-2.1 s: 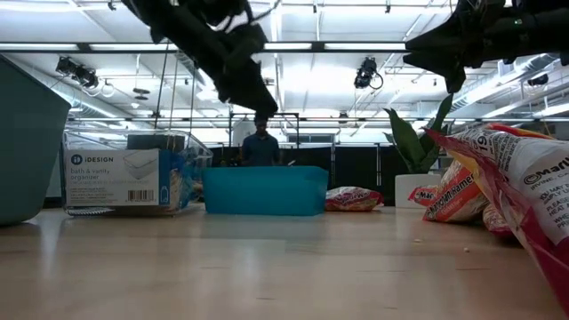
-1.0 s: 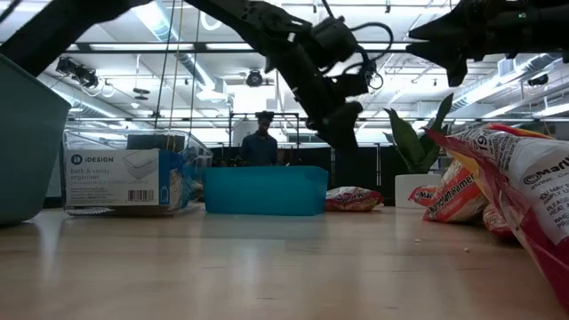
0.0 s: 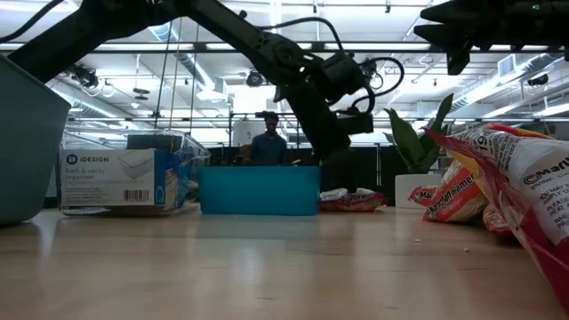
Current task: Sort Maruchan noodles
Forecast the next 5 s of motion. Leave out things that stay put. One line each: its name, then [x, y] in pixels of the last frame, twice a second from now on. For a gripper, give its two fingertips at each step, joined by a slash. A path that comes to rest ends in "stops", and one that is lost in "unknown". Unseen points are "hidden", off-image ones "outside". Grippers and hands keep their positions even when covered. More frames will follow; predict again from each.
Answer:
red beef ramen packet: [351, 201] [351, 200] [351, 200] [351, 200] [349, 201] [345, 196] [337, 150] [321, 124] [293, 126] [284, 124] [282, 102]
robot's left gripper: [350, 185]/[353, 192] [375, 166]/[377, 174] [377, 181]/[375, 192] [382, 184]/[379, 194] [374, 196]/[373, 201] [370, 189]/[370, 189] [366, 118]/[366, 118] [332, 65]/[332, 65] [309, 99]/[309, 99] [309, 80]/[309, 80] [304, 54]/[304, 54]
robot's right gripper: [420, 16]/[413, 30] [420, 14]/[414, 29] [422, 11]/[415, 27] [422, 11]/[415, 27] [422, 11]/[415, 27] [422, 11]/[415, 27] outside/[423, 14] outside/[427, 10] stops

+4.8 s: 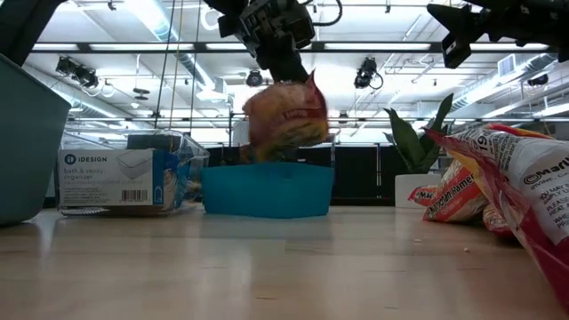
red beef ramen packet: [285, 120] [252, 65] [120, 7] [16, 4] hidden hidden hidden hidden hidden hidden hidden
robot's left gripper: [306, 79]/[306, 78] [281, 22]/[281, 21] outside outside outside outside outside outside outside outside [183, 33]/[173, 14]
robot's right gripper: outside/[427, 10] outside/[427, 10] outside/[426, 9] outside/[426, 5] outside stops

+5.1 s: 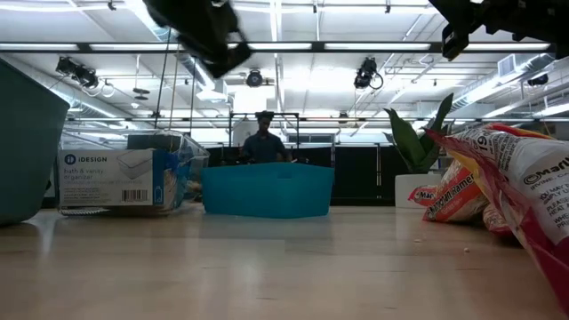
red and white ramen packet: [528, 194] [528, 194] [529, 195] [530, 196] [476, 164] hidden hidden hidden hidden hidden [4, 59]
robot's left gripper: [214, 55]/[204, 41] [346, 81]/[329, 91] [428, 99]/[391, 144] [467, 120]/[435, 168] [434, 138]/[433, 140] outside outside outside outside outside outside
robot's right gripper: outside outside outside/[420, 11] outside/[420, 10] outside/[420, 10] outside/[420, 11] outside/[420, 10] outside/[420, 10] outside/[420, 10] [423, 1]/[413, 18] [423, 1]/[413, 18]

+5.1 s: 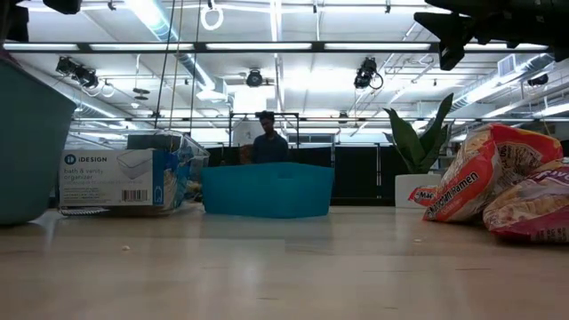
orange ramen packet: [445, 197] [445, 197] [445, 197] [445, 197] [445, 197] [445, 197] [446, 197] [448, 196] [449, 196] [410, 162] [359, 120]
robot's left gripper: outside outside outside outside outside [191, 0]/outside outside [159, 14]/[157, 11] [159, 21]/[157, 18] stops
robot's right gripper: [423, 1]/[413, 18] [423, 1]/[413, 18] outside/[414, 10] outside/[413, 6] [387, 33]/[387, 47] [379, 120]/[383, 125] [408, 175]/[411, 174] [411, 198]/[413, 195] [426, 211]/[426, 210] [399, 170]/[399, 170] [325, 92]/[325, 93]

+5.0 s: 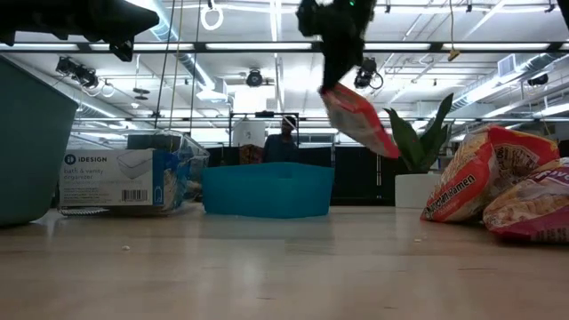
orange ramen packet: [359, 120] [310, 114] [289, 112] [281, 117] [263, 125] [271, 139] [284, 155] [252, 196] stops
robot's right gripper: [325, 92]/[325, 93] [270, 61]/[270, 61] [271, 74]/[271, 75] [263, 64]/[263, 64] [251, 80]/[251, 80] [260, 101]/[260, 102] [267, 118]/[267, 119] [266, 119]/[267, 124] [305, 126]/[307, 131] [397, 108]/[393, 114] [473, 129]/[460, 129]

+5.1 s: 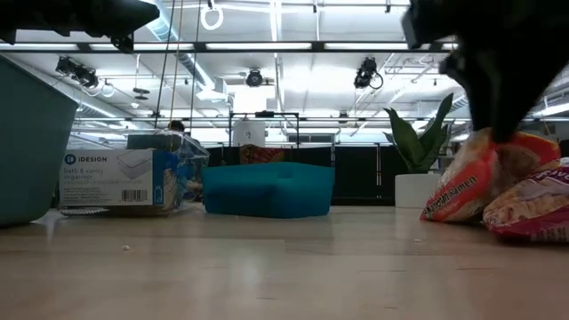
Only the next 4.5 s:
orange ramen packet: [489, 177] [486, 182] [418, 145] [337, 133] [276, 136] [287, 162] stops
robot's left gripper: [159, 14]/[157, 11] [159, 18]/[157, 15] [159, 21]/[157, 18] [159, 21]/[157, 18] [159, 21]/[157, 17] [159, 22]/[157, 18] [159, 22]/[157, 18] [160, 9]/[157, 6] outside outside
robot's right gripper: [496, 145]/[481, 143] [496, 166]/[493, 166] [418, 119]/[417, 119] [302, 50]/[302, 50] [272, 109]/[272, 109] [296, 125]/[295, 123] [344, 93]/[339, 106] [530, 70]/[484, 94] outside outside

